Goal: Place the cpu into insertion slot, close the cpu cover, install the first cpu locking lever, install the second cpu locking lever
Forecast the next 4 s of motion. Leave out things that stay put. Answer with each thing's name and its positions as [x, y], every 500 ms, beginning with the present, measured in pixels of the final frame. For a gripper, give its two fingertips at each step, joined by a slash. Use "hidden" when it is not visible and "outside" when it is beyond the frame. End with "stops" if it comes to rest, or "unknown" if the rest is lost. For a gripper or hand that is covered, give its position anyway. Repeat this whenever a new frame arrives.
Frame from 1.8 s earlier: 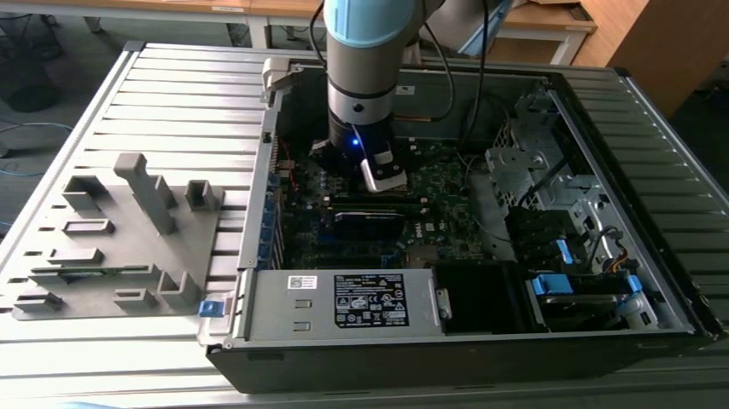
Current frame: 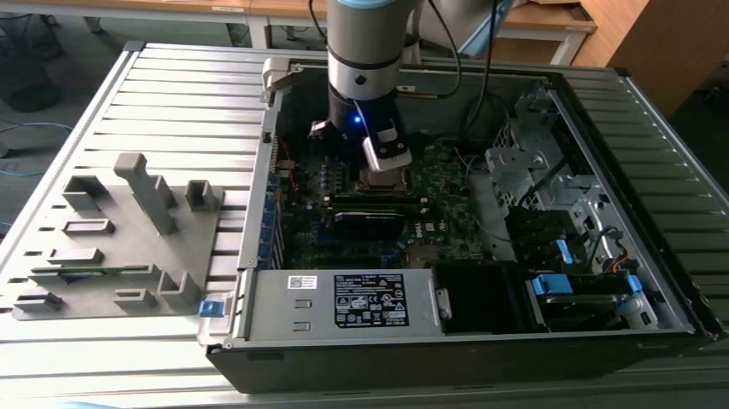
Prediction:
gripper: [360, 173]/[360, 173] [361, 173]/[361, 173] [370, 174]/[370, 173] [384, 173]/[383, 173] [386, 170]/[386, 170] [386, 166]/[386, 166] [386, 165]/[386, 165] stops

